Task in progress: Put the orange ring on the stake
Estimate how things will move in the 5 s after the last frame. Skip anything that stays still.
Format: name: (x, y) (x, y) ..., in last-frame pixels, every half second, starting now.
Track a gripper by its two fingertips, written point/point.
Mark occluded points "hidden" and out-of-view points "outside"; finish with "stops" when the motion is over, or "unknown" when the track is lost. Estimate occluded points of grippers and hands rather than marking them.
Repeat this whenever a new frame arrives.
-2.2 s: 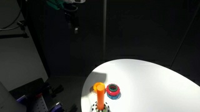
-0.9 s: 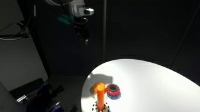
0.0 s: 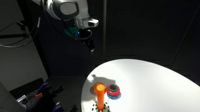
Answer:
gripper: (92, 54)/(86, 50) (93, 56)/(88, 52) (95, 60)/(90, 55) (96, 68)/(92, 62) (97, 79)/(92, 72) (98, 87)/(94, 79) (99, 91)/(95, 83) stops

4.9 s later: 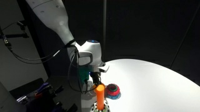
orange ring: (99, 87) (99, 87) (100, 87) (101, 87) (102, 85) (103, 79) (103, 74) (103, 70) (103, 67) (102, 73) (101, 78)
gripper: (99, 92)/(95, 84) (99, 92)/(95, 84) (100, 92)/(96, 84) (101, 90)/(97, 84) (101, 88)/(98, 83) (103, 83)/(100, 78) (103, 76)/(99, 71) (103, 70)/(99, 65) (102, 71)/(98, 66) (101, 77)/(98, 71) (100, 83)/(96, 75)

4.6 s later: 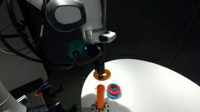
orange ring: (102, 75) (101, 79) (101, 81) (101, 83) (100, 85) (101, 85) (100, 86) (101, 88) stops
gripper: (101, 79)/(97, 72) (99, 83)/(96, 76) (99, 87)/(96, 79) (98, 90)/(95, 82) (100, 89)/(96, 82) (100, 89)/(96, 82) (99, 91)/(95, 83) (100, 93)/(96, 85) (100, 95)/(95, 83) (101, 95)/(95, 83) (101, 90)/(95, 79)

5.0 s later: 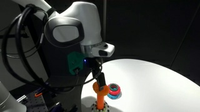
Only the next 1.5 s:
orange ring: (101, 88) (101, 88) (101, 95) (101, 104)
gripper: (101, 90)/(95, 79) (100, 85)/(94, 74) (97, 86)/(92, 75) (95, 87)/(90, 76)

